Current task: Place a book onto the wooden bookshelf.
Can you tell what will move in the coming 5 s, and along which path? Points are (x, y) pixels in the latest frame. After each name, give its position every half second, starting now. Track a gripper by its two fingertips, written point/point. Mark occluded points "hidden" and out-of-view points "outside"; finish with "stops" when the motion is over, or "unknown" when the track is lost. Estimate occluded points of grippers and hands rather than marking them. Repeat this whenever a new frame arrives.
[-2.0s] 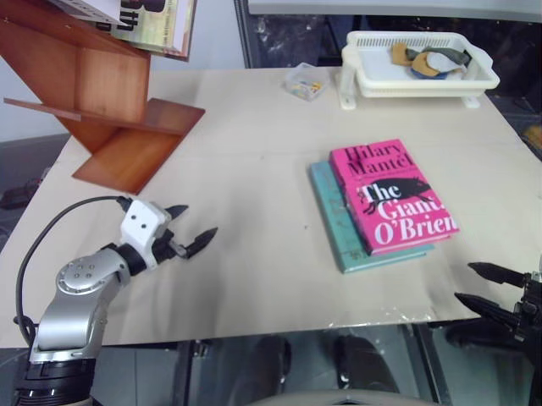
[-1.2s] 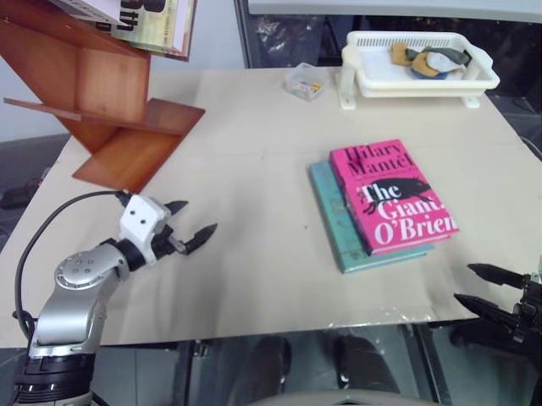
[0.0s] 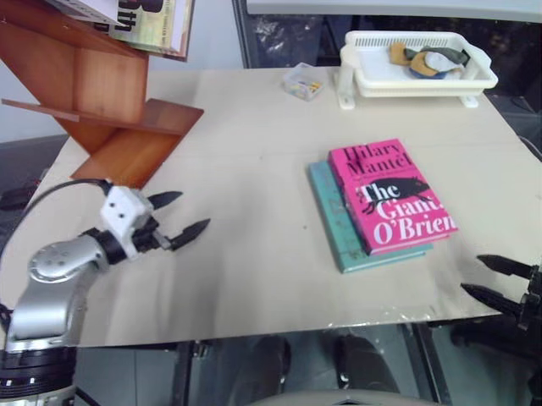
pink hardcover book: (390, 195) (390, 195) (386, 194) (384, 193) (377, 195) (357, 206) (350, 212) (350, 214) stops
left gripper: (183, 193)/(210, 219) (184, 186)/(208, 217) (207, 184)/(229, 217) (223, 188)/(241, 222) (224, 189)/(240, 225) (224, 193)/(240, 227) (223, 194)/(240, 228) (226, 187)/(244, 220) (246, 187)/(265, 206) (274, 196)/(286, 204) (304, 208)/(307, 203)
right gripper: (476, 256)/(460, 284) (491, 197)/(467, 220) (440, 144)/(414, 149) (417, 157)/(391, 160) (398, 156)/(371, 162) (377, 162)/(351, 172) (368, 165)/(344, 177) (383, 158)/(361, 171) (414, 186)/(403, 214) (432, 212)/(425, 249) (440, 238)/(435, 281)

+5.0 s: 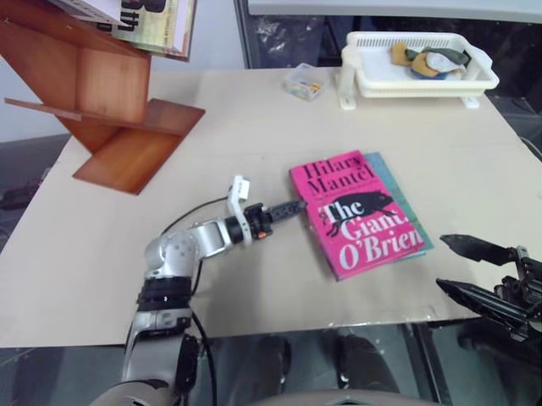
pink hardcover book: (354, 214) (355, 214) (356, 214) (358, 213) (357, 210) (359, 206) (357, 203) (321, 148) (320, 126) (309, 102) (267, 102)
left gripper: (304, 208)/(307, 203) (320, 208)/(326, 195) (324, 201)/(328, 186) (324, 197)/(328, 184) (324, 194)/(327, 182) (325, 194)/(328, 182) (324, 192)/(326, 180) (298, 145)/(301, 132) (300, 131)/(303, 116) (299, 114)/(302, 98) (266, 115)/(269, 99)
right gripper: (440, 238)/(435, 281) (441, 229)/(435, 272) (443, 229)/(437, 272) (443, 231)/(437, 273) (440, 233)/(434, 276) (435, 235)/(431, 278) (435, 236)/(432, 280) (440, 235)/(440, 281) (442, 229)/(443, 272) (444, 221)/(445, 262) (441, 206)/(444, 244)

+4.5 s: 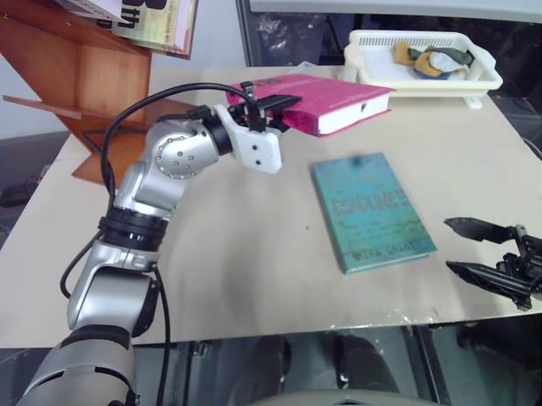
pink hardcover book: (309, 102) (267, 102) (224, 101) (182, 103) (136, 110) (98, 115) (88, 107) (78, 105) (75, 105) stops
left gripper: (299, 114)/(302, 98) (266, 115)/(269, 99) (233, 115)/(236, 100) (188, 117)/(192, 101) (137, 123)/(139, 106) (94, 128)/(96, 110) (88, 121)/(89, 102) (76, 118)/(77, 99) (77, 119)/(78, 100) (80, 134)/(68, 83) (80, 134)/(68, 83)
right gripper: (444, 221)/(445, 262) (441, 206)/(444, 244) (438, 192)/(443, 226) (434, 185)/(440, 218) (430, 184)/(435, 215) (426, 183)/(431, 213) (425, 189)/(431, 220) stops

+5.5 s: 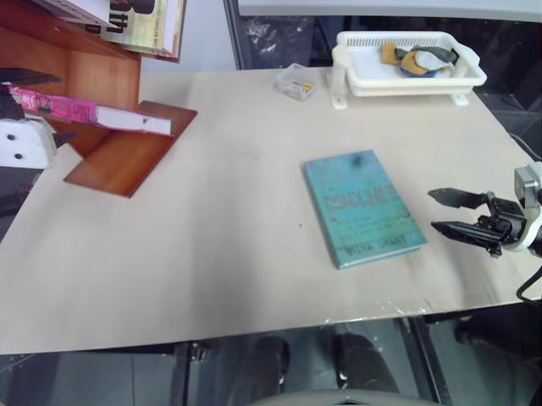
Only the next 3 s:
left gripper: (77, 133)/(63, 79) (99, 137)/(82, 87) (172, 120)/(191, 150) (172, 113)/(218, 140) (110, 103)/(166, 109) (191, 142)/(230, 162) (223, 227)/(251, 249)
right gripper: (428, 193)/(430, 223) (431, 189)/(434, 220) (433, 191)/(435, 222) (437, 193)/(439, 223) (437, 195)/(438, 226) (440, 204)/(441, 236) (456, 248)/(453, 282)

